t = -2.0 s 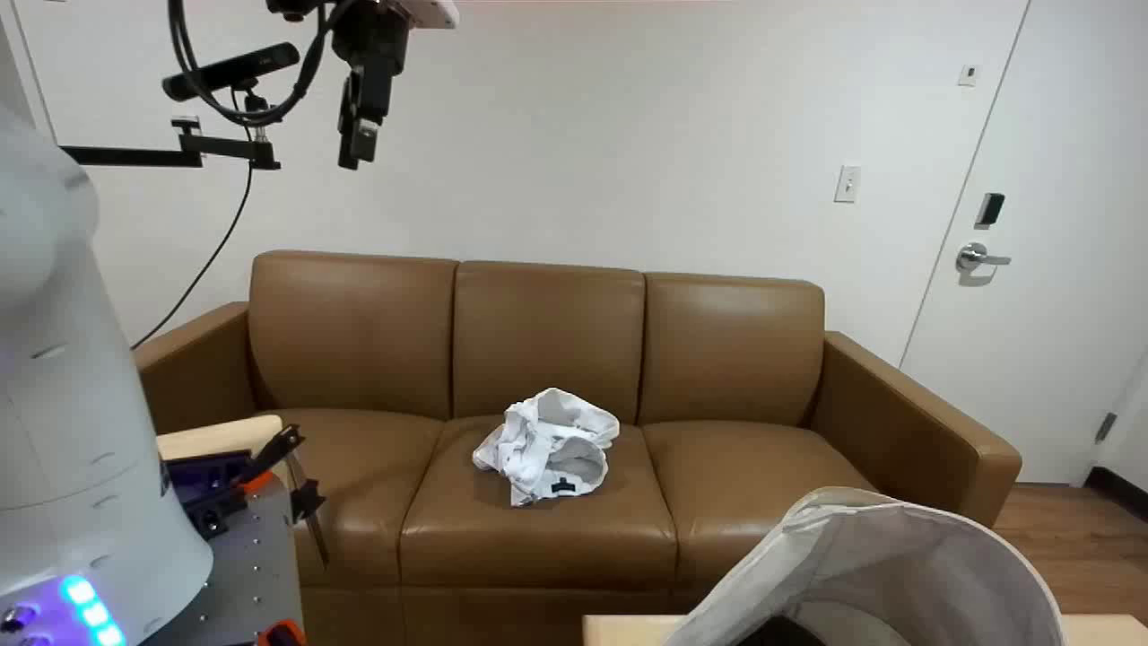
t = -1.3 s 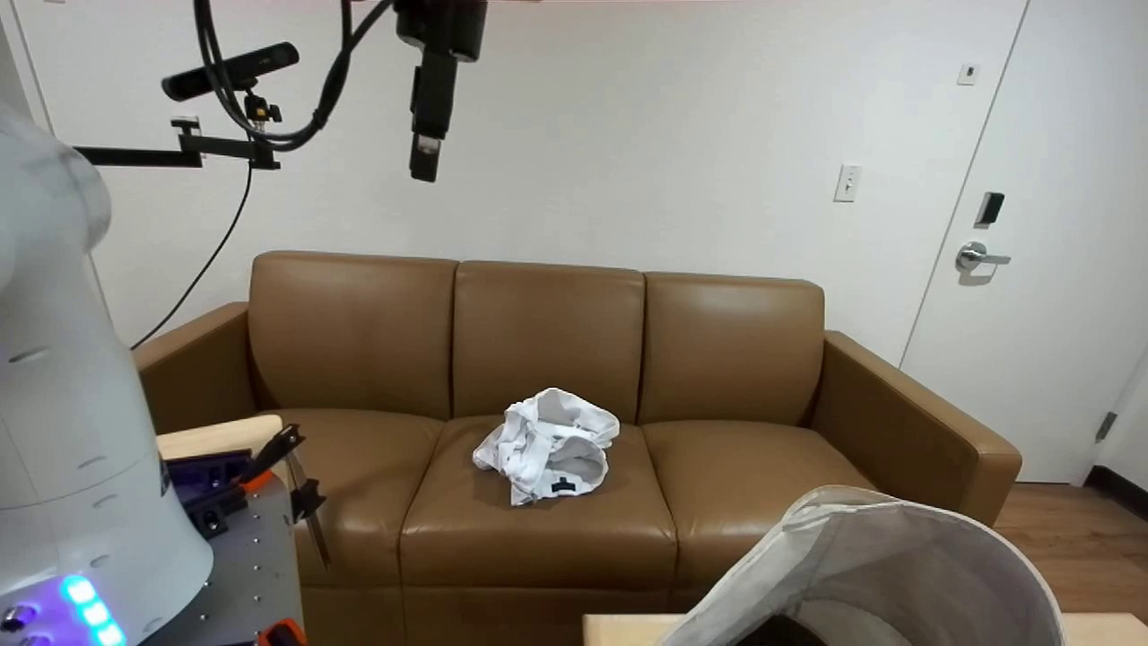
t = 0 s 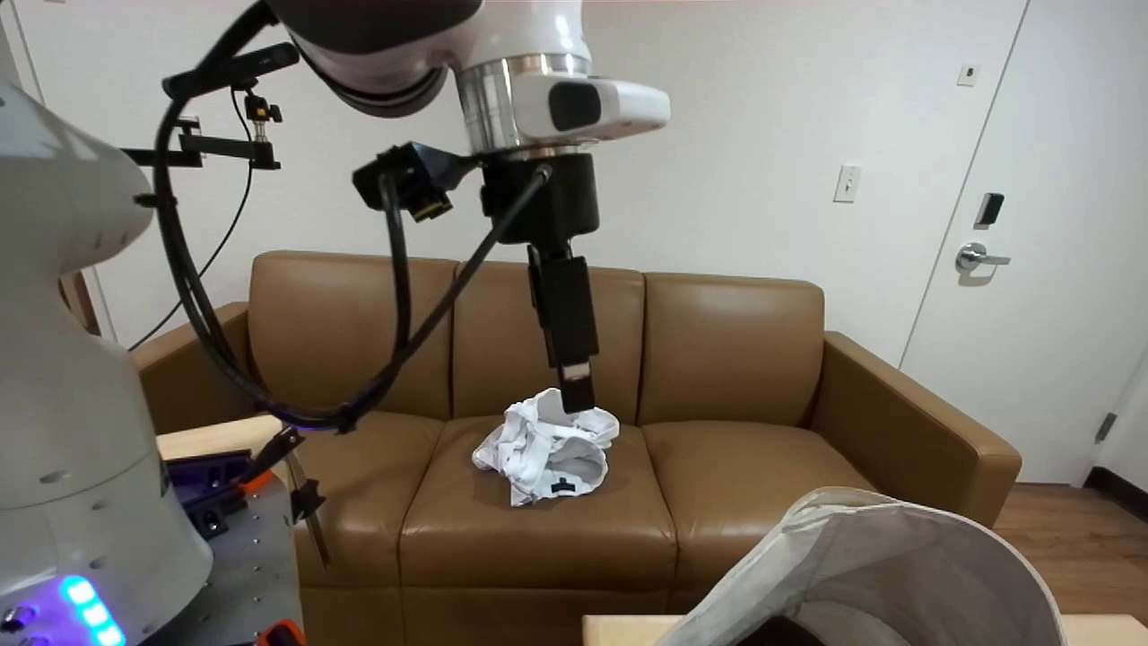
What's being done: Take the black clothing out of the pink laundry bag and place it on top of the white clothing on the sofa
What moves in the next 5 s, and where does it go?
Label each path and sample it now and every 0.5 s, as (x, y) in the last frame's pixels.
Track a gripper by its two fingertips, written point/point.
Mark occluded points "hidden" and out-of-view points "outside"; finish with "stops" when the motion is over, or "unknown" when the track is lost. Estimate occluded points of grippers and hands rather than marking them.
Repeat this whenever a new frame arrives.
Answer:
gripper: (577, 408)/(563, 368) (633, 391)/(609, 353) outside/(695, 556) outside/(694, 549) outside outside outside outside outside outside outside

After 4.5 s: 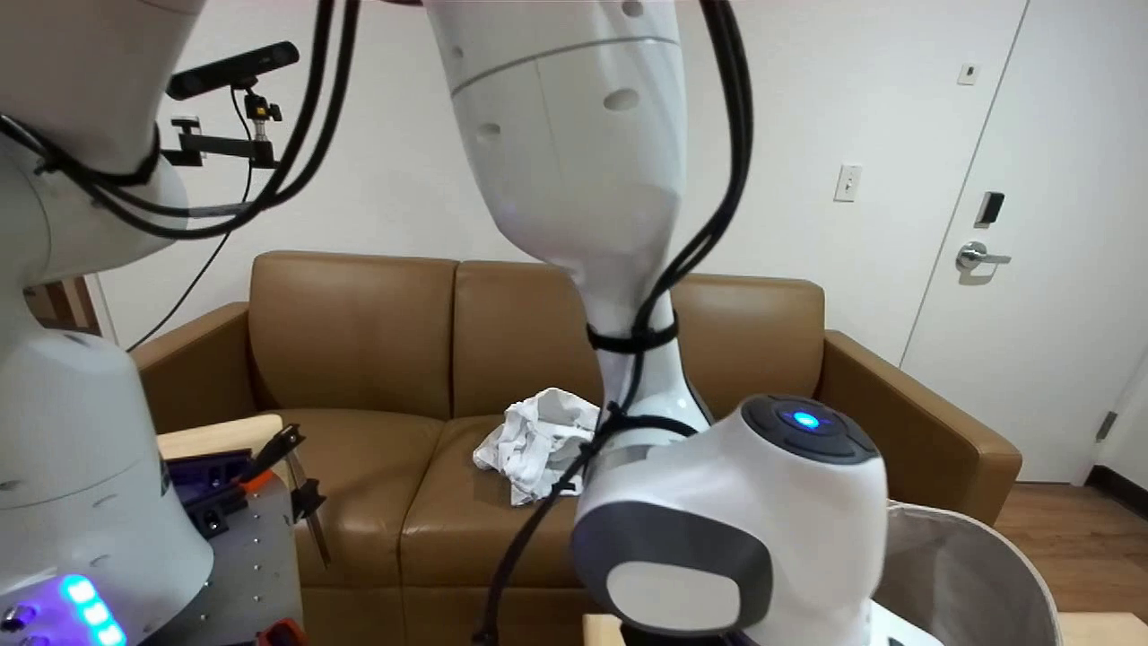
dark navy clothing: hidden hidden hidden hidden hidden (877, 632) (925, 587) (938, 467) (865, 350) (726, 362) (669, 336)
gripper: outside outside outside outside outside (889, 643)/(884, 634) (960, 576)/(954, 570) (917, 328)/(911, 326) (865, 289)/(860, 287) (728, 303)/(725, 301) (678, 286)/(675, 285)

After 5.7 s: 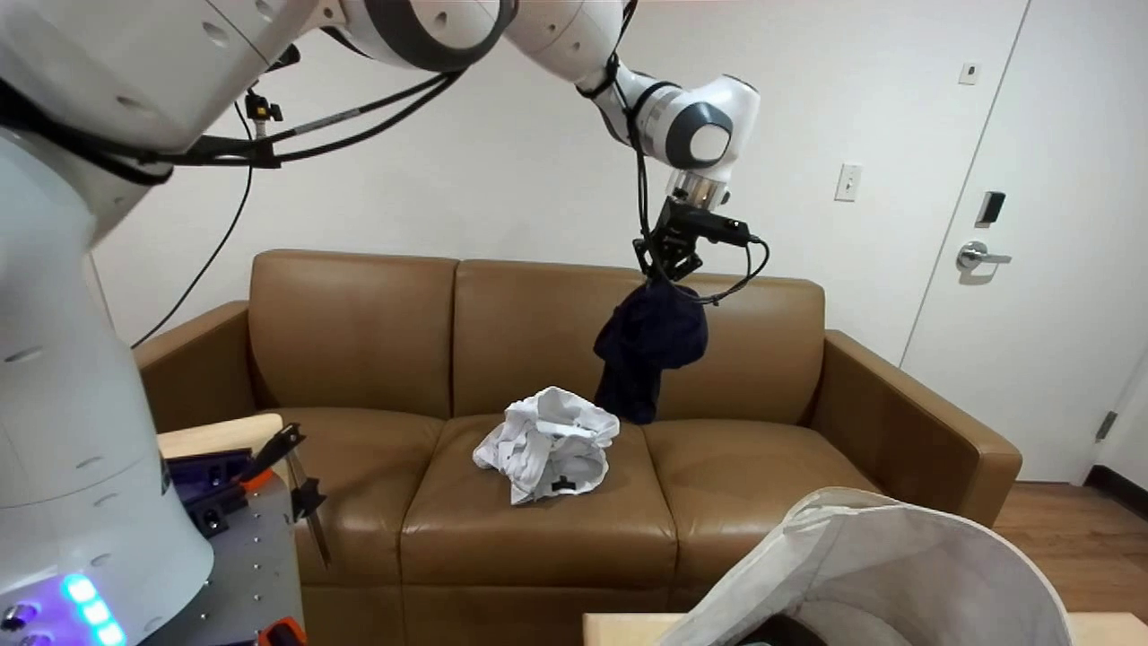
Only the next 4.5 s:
dark navy clothing: (648, 343) (580, 370) (555, 409) (543, 420) (537, 431) stops
gripper: (651, 298)/(648, 298) (582, 334)/(580, 334) (555, 394)/(554, 394) (531, 406)/(530, 406) (513, 406)/(512, 408) (521, 401)/(525, 406) (543, 381)/(544, 377) (601, 340)/(606, 339) (620, 350)/(617, 351) (615, 351)/(627, 359)

